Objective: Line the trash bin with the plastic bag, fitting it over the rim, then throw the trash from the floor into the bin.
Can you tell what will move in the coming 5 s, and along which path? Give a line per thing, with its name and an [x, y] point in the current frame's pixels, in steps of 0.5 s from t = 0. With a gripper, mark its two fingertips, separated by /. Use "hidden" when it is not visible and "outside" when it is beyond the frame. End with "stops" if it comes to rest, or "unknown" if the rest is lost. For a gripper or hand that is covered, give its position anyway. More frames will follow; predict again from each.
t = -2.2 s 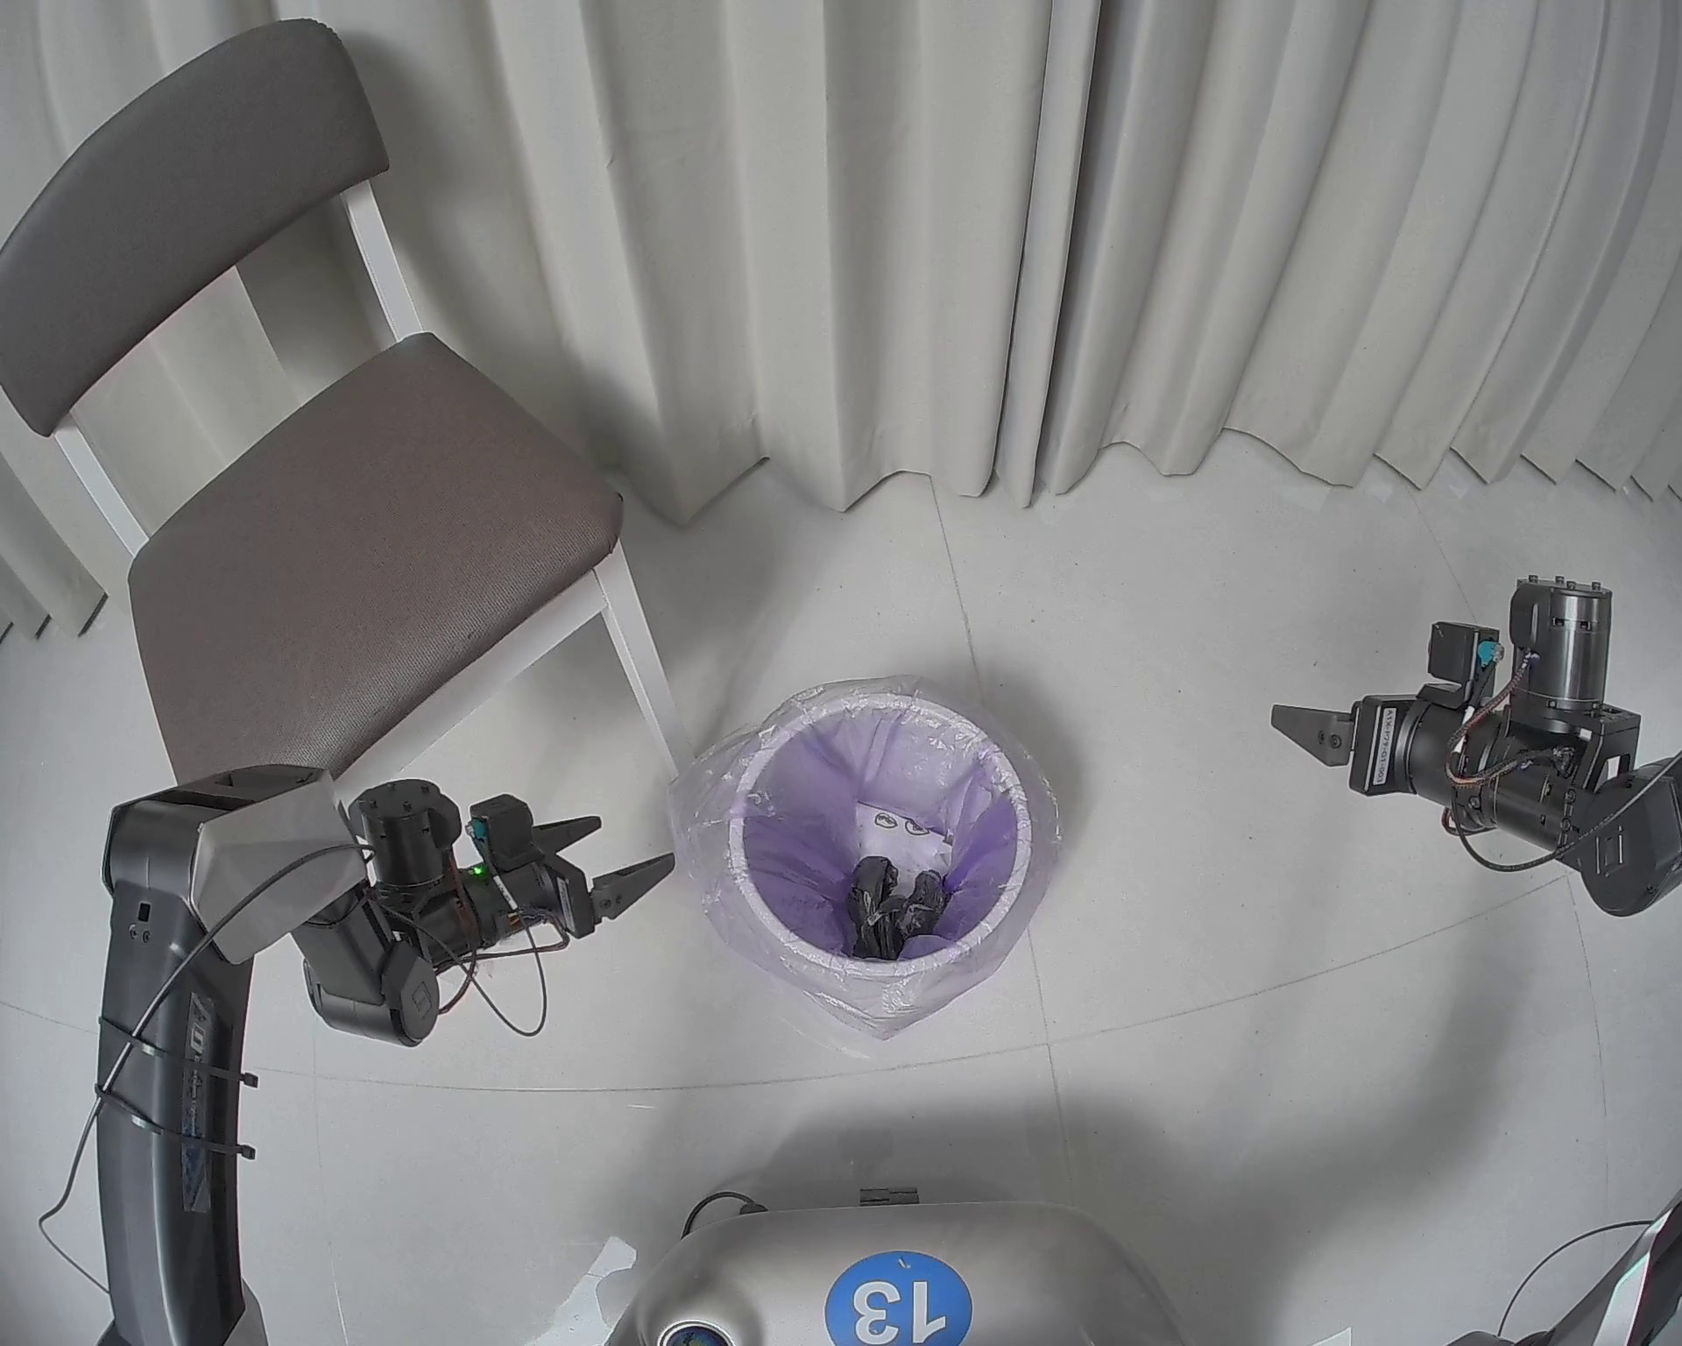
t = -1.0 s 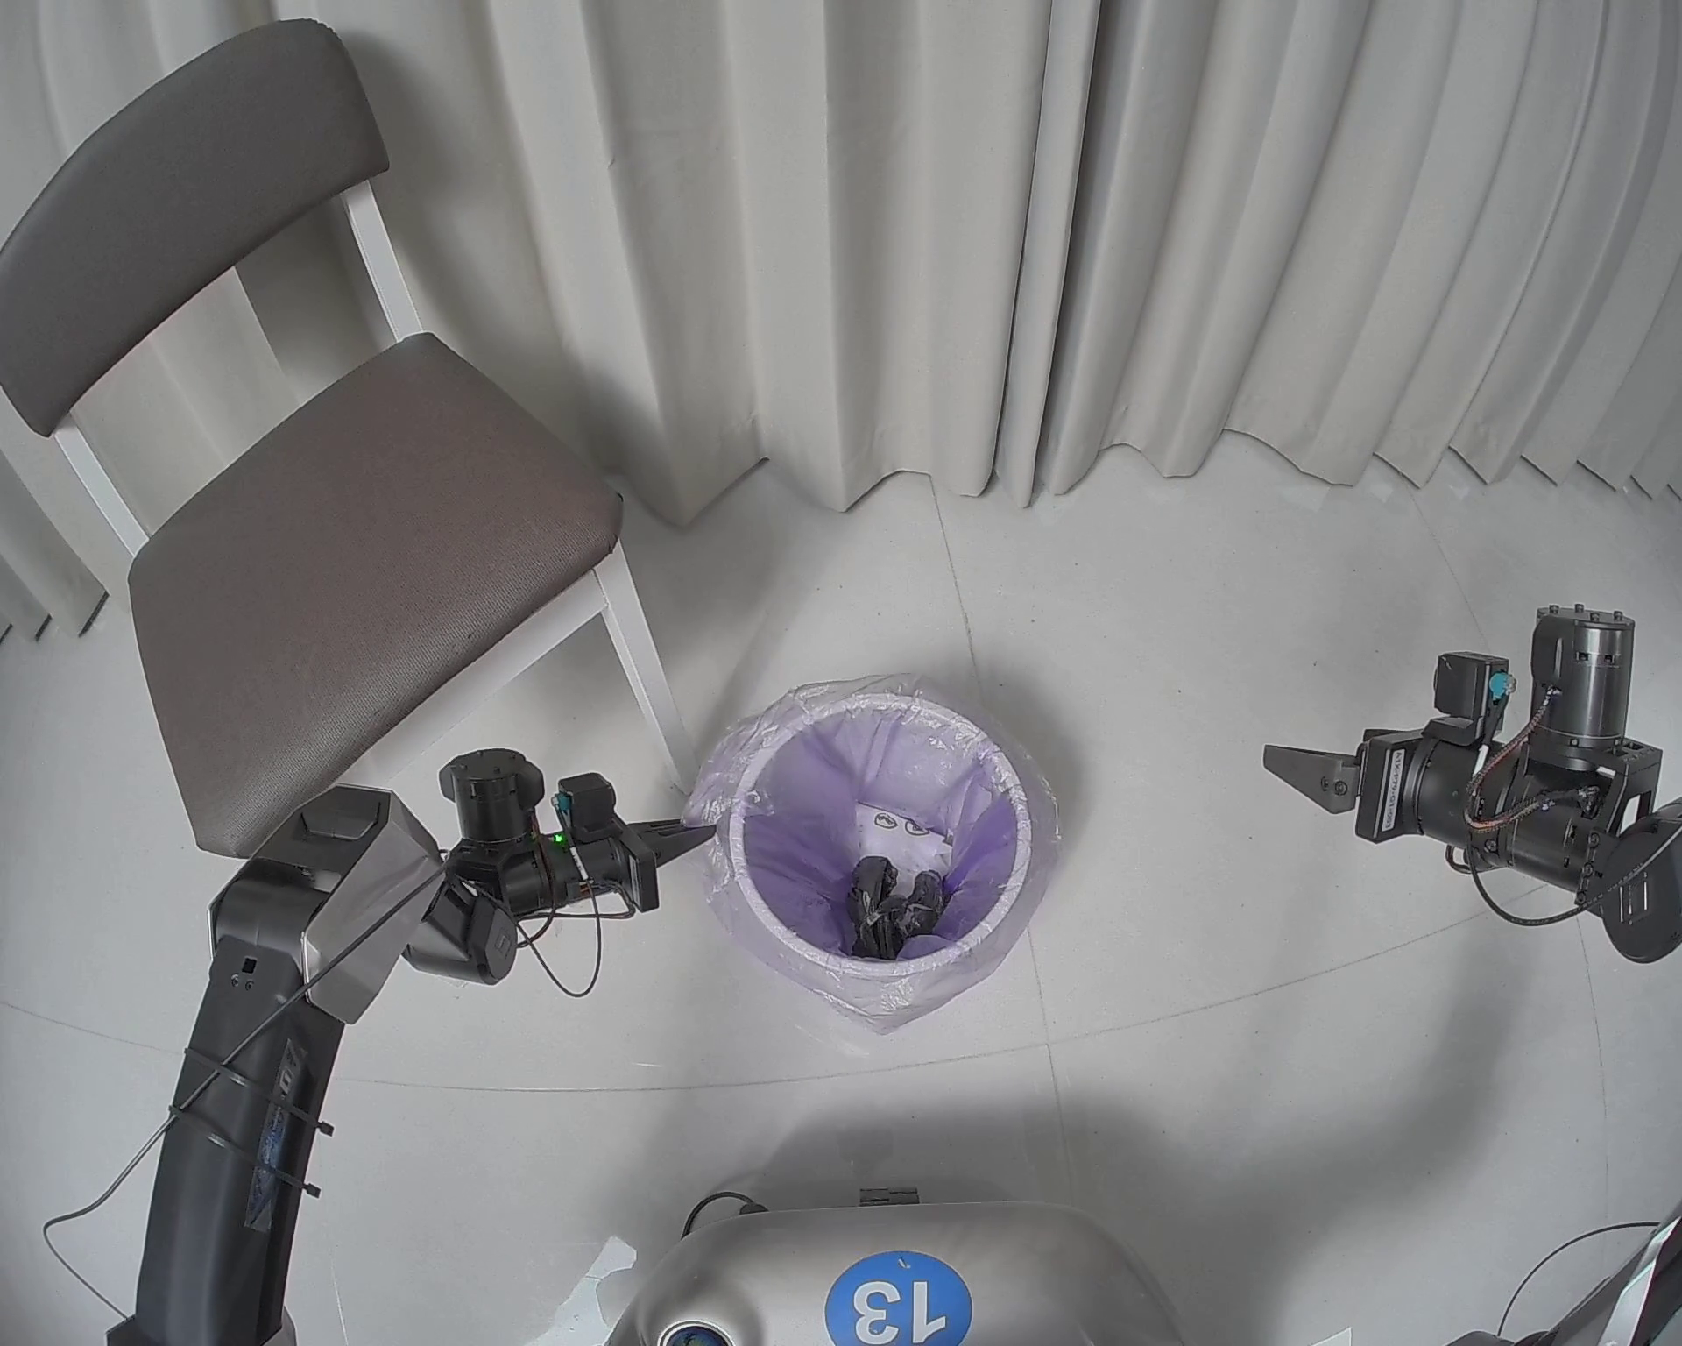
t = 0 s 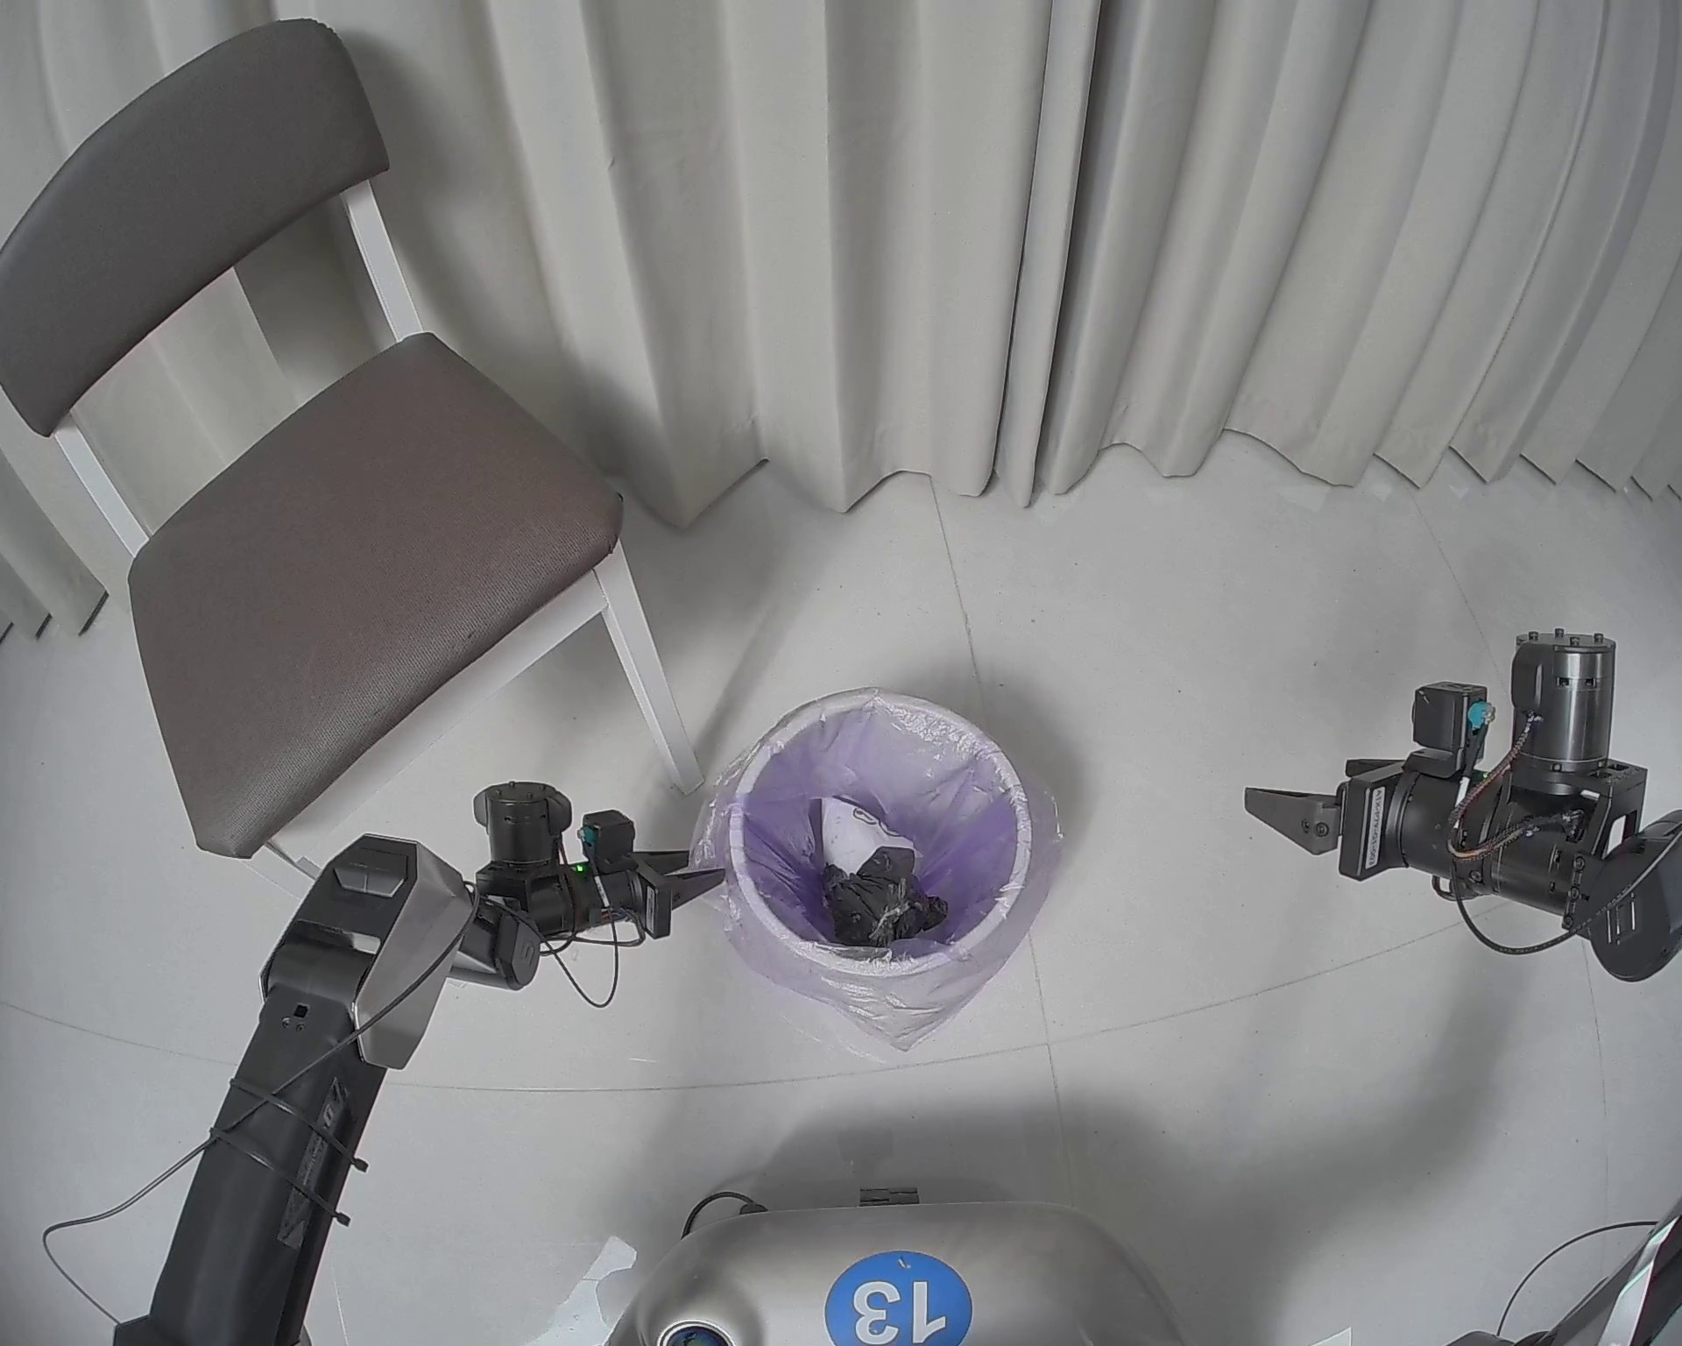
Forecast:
robot's left gripper: [698, 853]/[727, 876] [628, 840]/[686, 886] [568, 800]/[633, 859] [514, 625]/[586, 695] [358, 503]/[432, 570] [277, 516]/[352, 578] [275, 546]/[351, 608] [277, 569]/[354, 633] [286, 594]/[364, 660] [291, 596]/[371, 668] [293, 612]/[372, 683]
robot's right gripper: [1248, 803]/[1345, 778] [1239, 794]/[1337, 771] [1225, 801]/[1327, 777] [1119, 850]/[1221, 843] [1104, 896]/[1179, 848] [1081, 894]/[1128, 813] [1016, 870]/[1054, 790] [1023, 873]/[1025, 870] [1025, 888]/[1027, 885] [993, 895]/[996, 891] [976, 914]/[1022, 851]

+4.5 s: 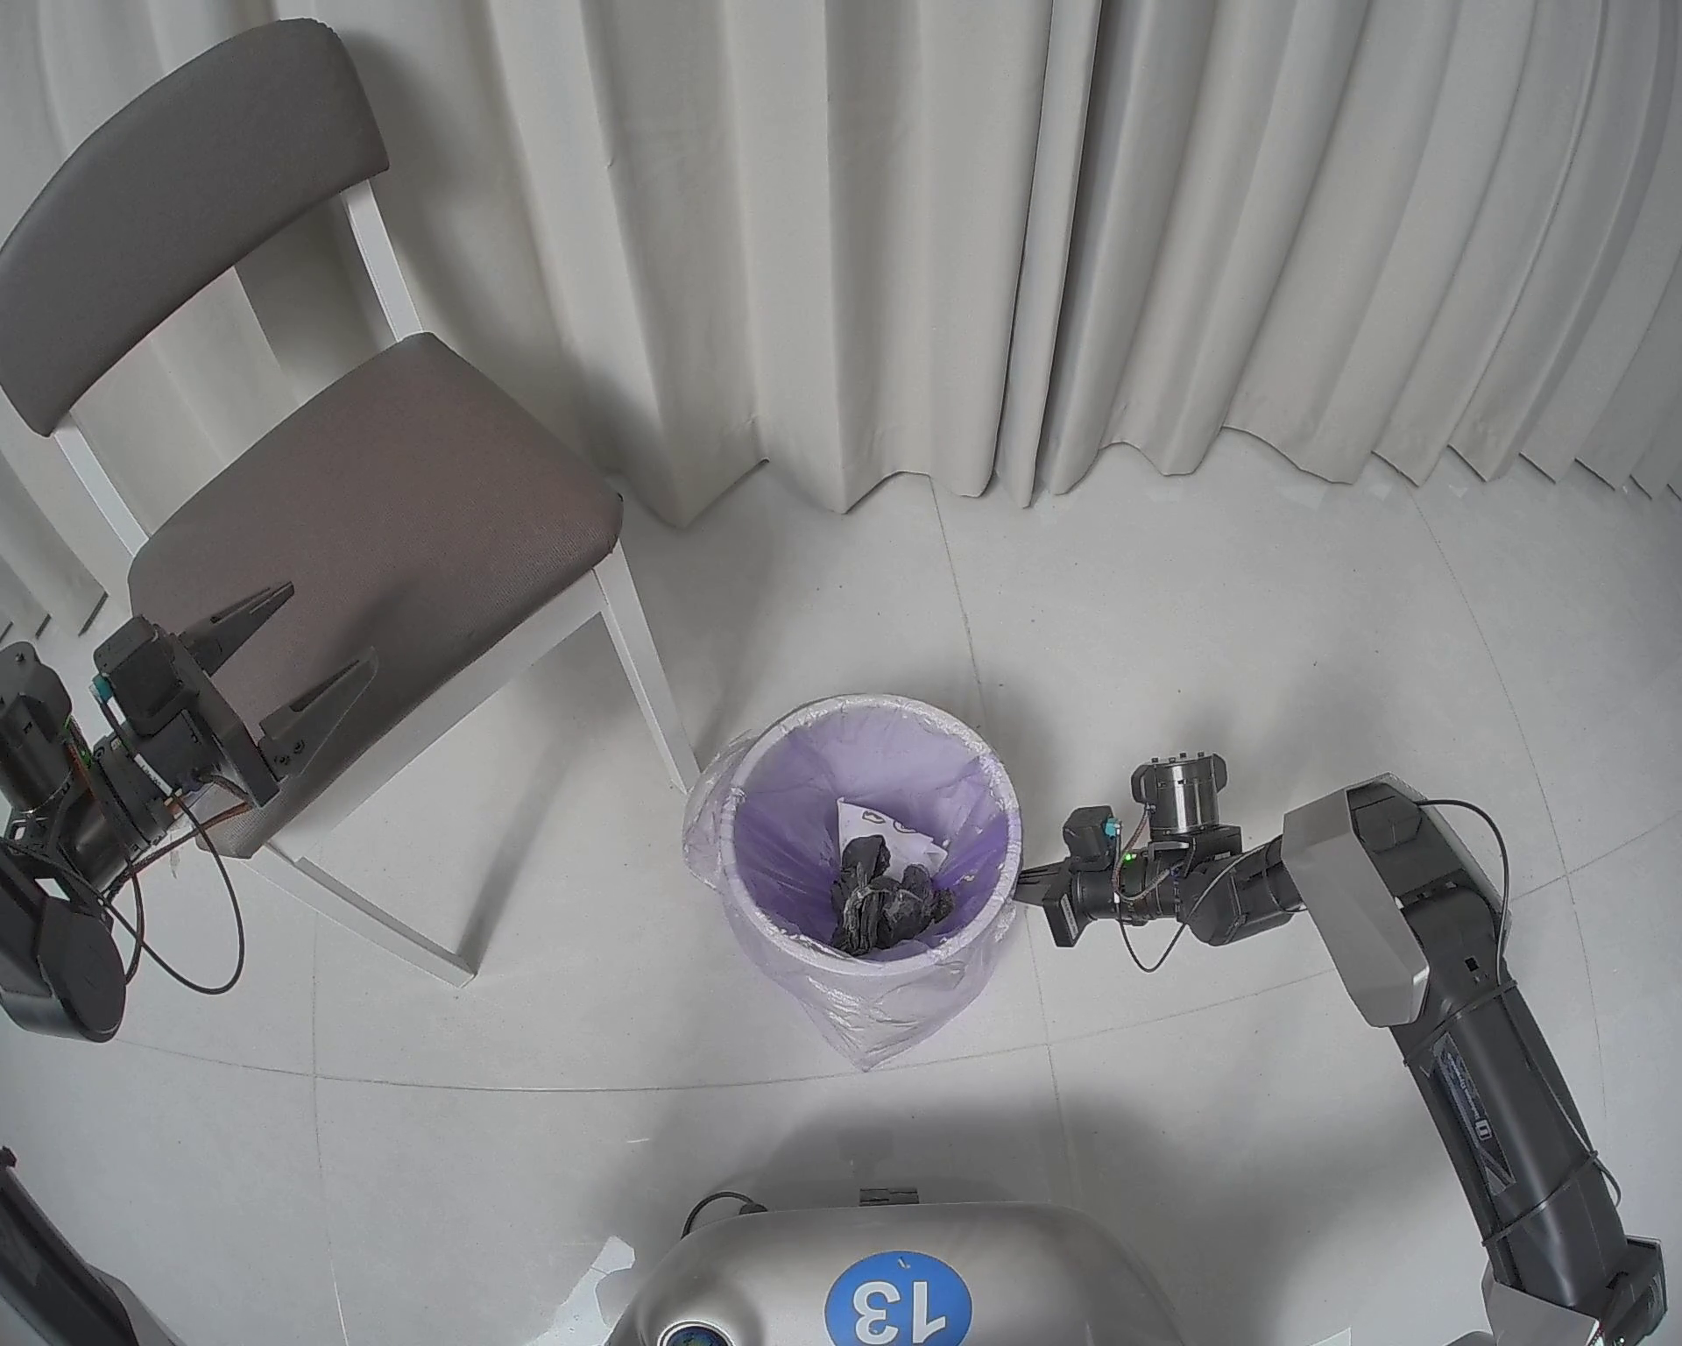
robot's left gripper: [291, 596]/[371, 668] [293, 612]/[372, 683] [305, 655]/[385, 728] [401, 682]/[482, 771] [393, 536]/[508, 553] [317, 349]/[448, 336] [156, 179]/[289, 130] [26, 95]/[111, 9] outside stops
robot's right gripper: [993, 895]/[996, 891] [976, 914]/[1022, 851] [1051, 956]/[1092, 881] [1131, 829]/[1199, 783] [1222, 700]/[1323, 682] [1309, 376]/[1419, 392] [1447, 133]/[1559, 183] [1630, 14]/outside outside stops

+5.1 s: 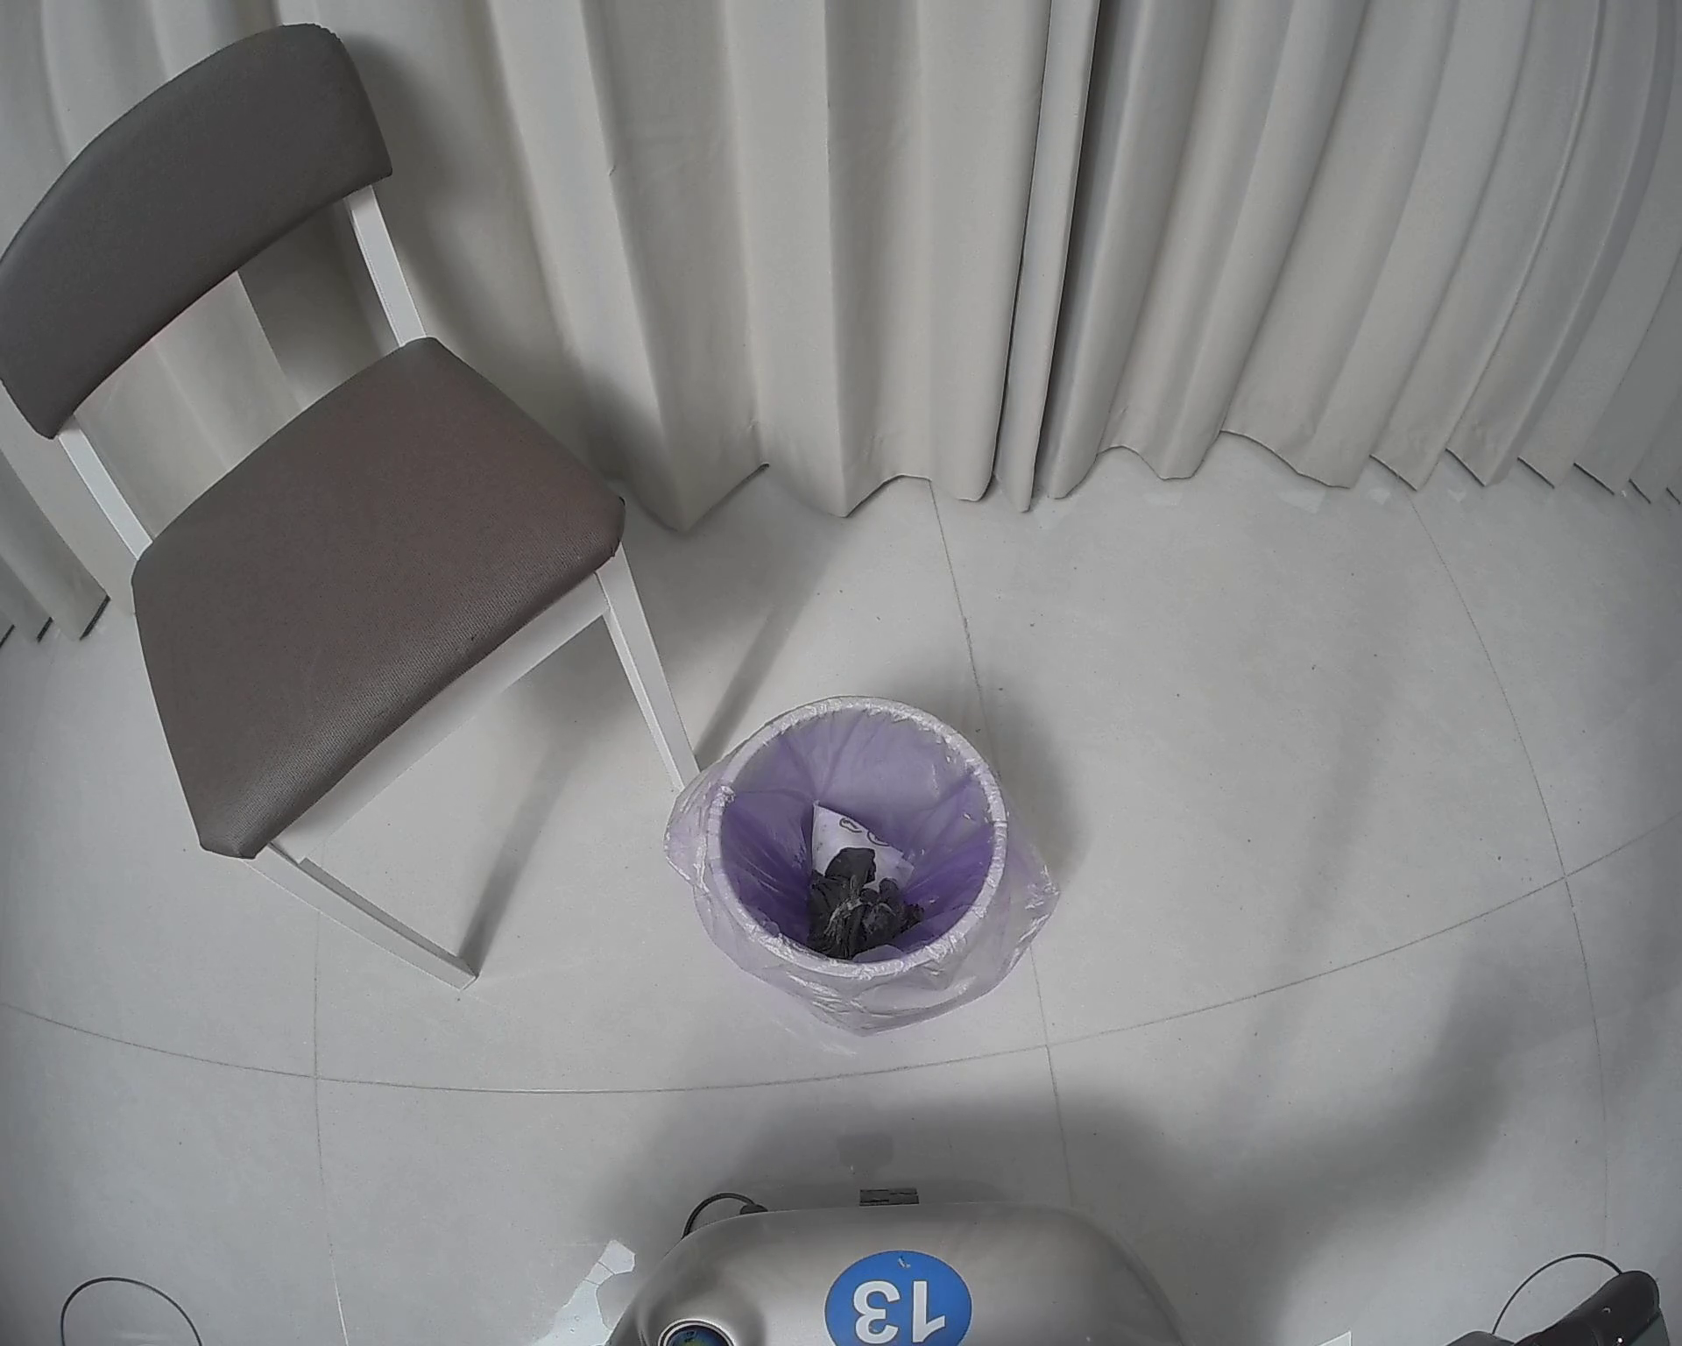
robot's left gripper: outside outside outside outside outside outside outside outside/[2, 1067] [47, 1100]/[165, 1153] [82, 1128]/[202, 1186] [84, 1128]/[204, 1187]

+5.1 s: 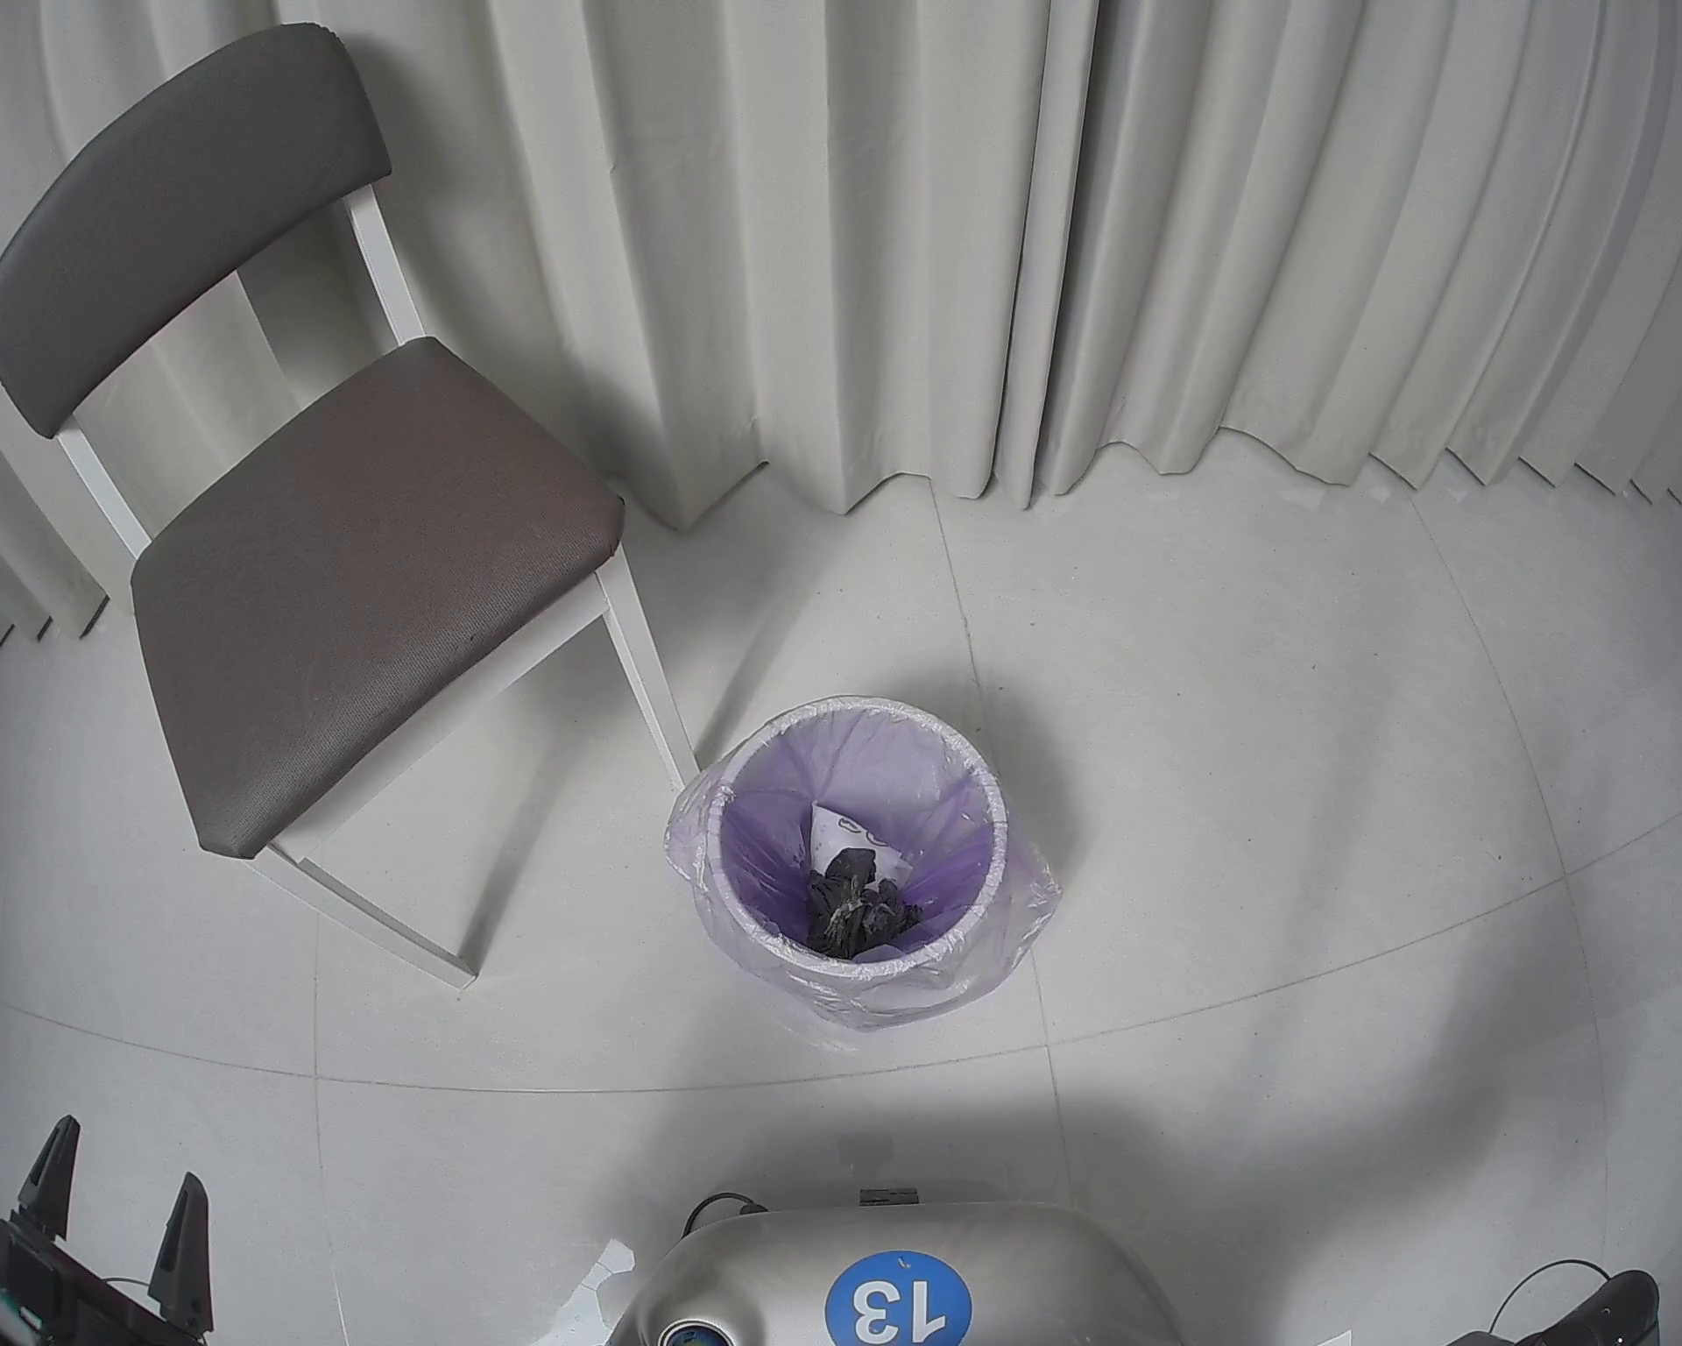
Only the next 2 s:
robot's right gripper: outside outside [1657, 1089]/outside [1584, 1141]/[1680, 1039] [1583, 1132]/[1673, 1062]

